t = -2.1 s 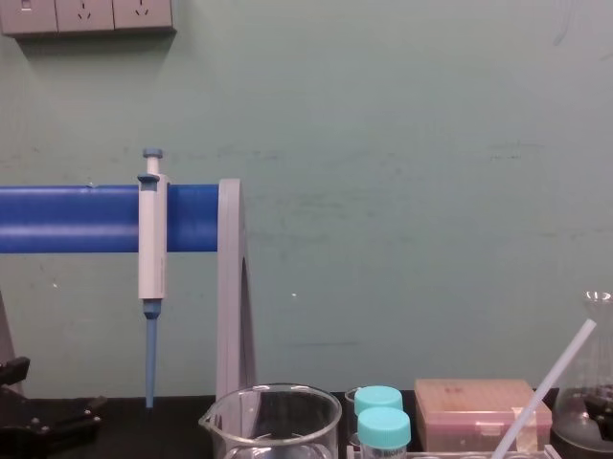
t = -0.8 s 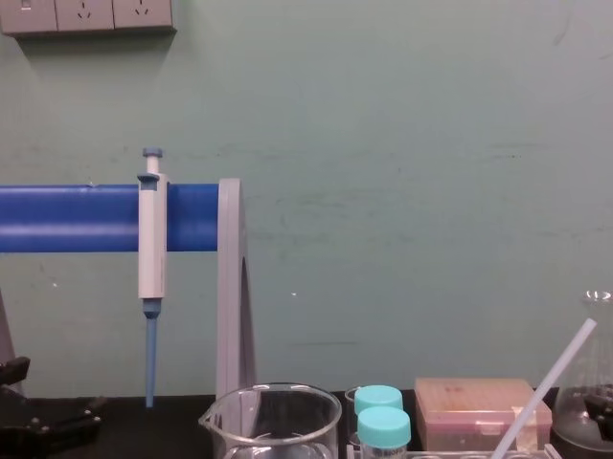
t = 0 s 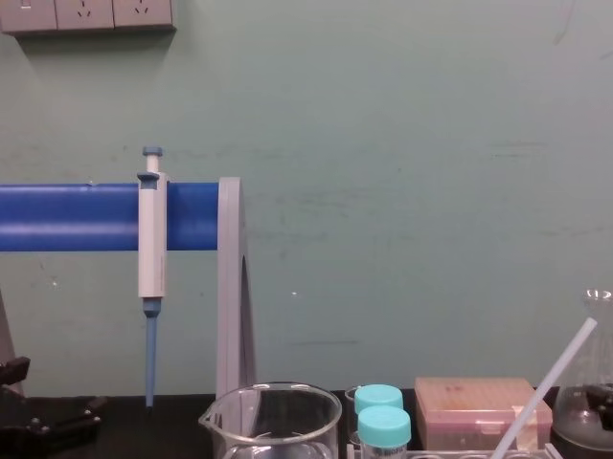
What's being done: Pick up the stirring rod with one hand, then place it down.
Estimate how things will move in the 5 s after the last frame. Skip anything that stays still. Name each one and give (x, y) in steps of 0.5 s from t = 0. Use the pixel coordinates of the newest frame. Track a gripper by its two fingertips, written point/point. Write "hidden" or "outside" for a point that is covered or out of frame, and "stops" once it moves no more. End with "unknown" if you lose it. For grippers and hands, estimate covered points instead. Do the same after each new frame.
right gripper: (587, 394)/(611, 369) outside outside (582, 392)/(611, 384) (537, 381)/(583, 376) (504, 380)/(553, 378) (499, 381)/(546, 378) (507, 381)/(542, 378) (517, 381)/(538, 378) (523, 380)/(532, 377) (513, 375)/(521, 371)

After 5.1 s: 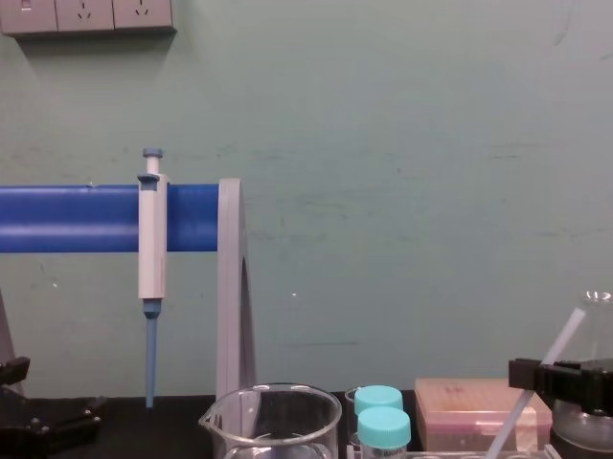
white plastic stirring rod: (510, 425) (504, 393) (502, 391) (514, 366) (533, 333) (546, 292) (541, 282) (538, 281) (538, 280) (538, 279) (537, 273)
right gripper: (511, 374)/(519, 370) (502, 340)/(509, 335) (499, 341)/(506, 334) (508, 318)/(513, 311) (519, 286)/(525, 278) (530, 247)/(536, 240) (524, 237)/(530, 231) (520, 236)/(526, 229) (521, 236)/(526, 229) (521, 234)/(526, 227) (519, 228)/(525, 221)

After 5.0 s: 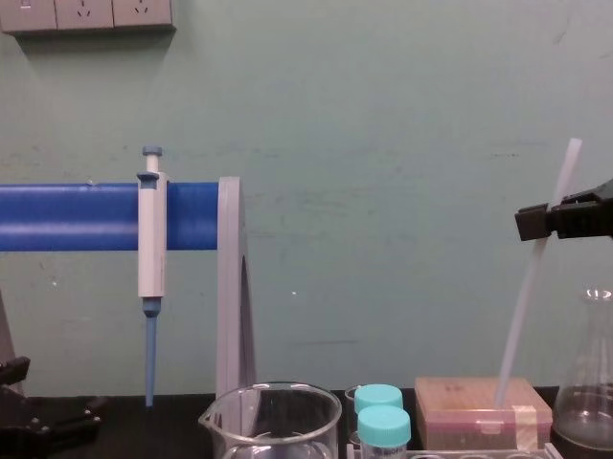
white plastic stirring rod: (537, 273) (536, 270) (538, 268) (540, 273) (535, 284) (535, 284) (534, 284) (533, 284) (527, 306) (512, 326) (502, 345)
right gripper: (519, 228)/(525, 221) (519, 224)/(525, 218) (521, 222)/(527, 215) (523, 227)/(529, 220) (518, 236)/(524, 229) (518, 236)/(523, 229) (517, 236)/(523, 229) (516, 237)/(522, 230) (510, 257)/(514, 251) (494, 274)/(499, 268) (484, 294)/(488, 287)

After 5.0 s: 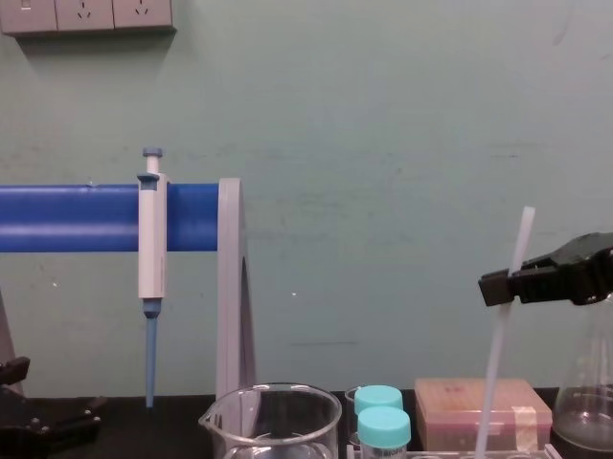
white plastic stirring rod: (502, 345) (496, 361) (490, 379) (486, 395) (484, 403) (480, 404) (477, 404) (474, 407) (471, 411) (468, 417) (478, 413)
right gripper: (484, 294)/(488, 287) (477, 311)/(482, 304) (471, 329)/(476, 321) (467, 344)/(471, 337) (464, 352)/(468, 345) (460, 353)/(464, 346) (457, 354)/(461, 347) (454, 357)/(459, 349) (451, 361)/(457, 351) (442, 371)/(458, 346) (442, 374)/(462, 342)

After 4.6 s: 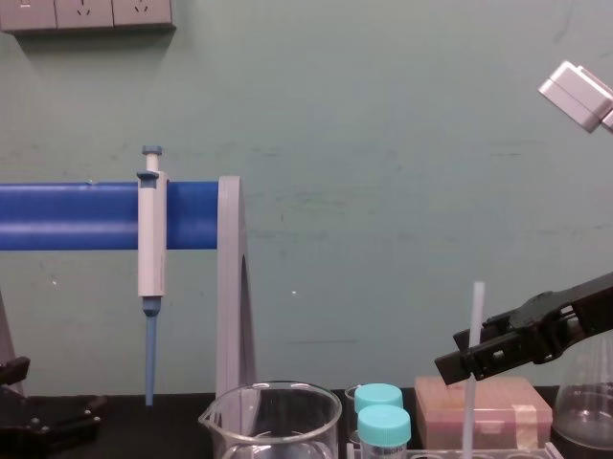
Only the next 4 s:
white plastic stirring rod: (469, 415) (480, 412) (484, 414) (493, 420) (501, 426) (509, 430) stops
right gripper: (442, 373)/(459, 345) (442, 375)/(463, 341) (447, 378)/(469, 344) (495, 390)/(520, 351) (542, 402)/(571, 358) (579, 411)/(611, 363) outside outside (601, 436)/(611, 392)

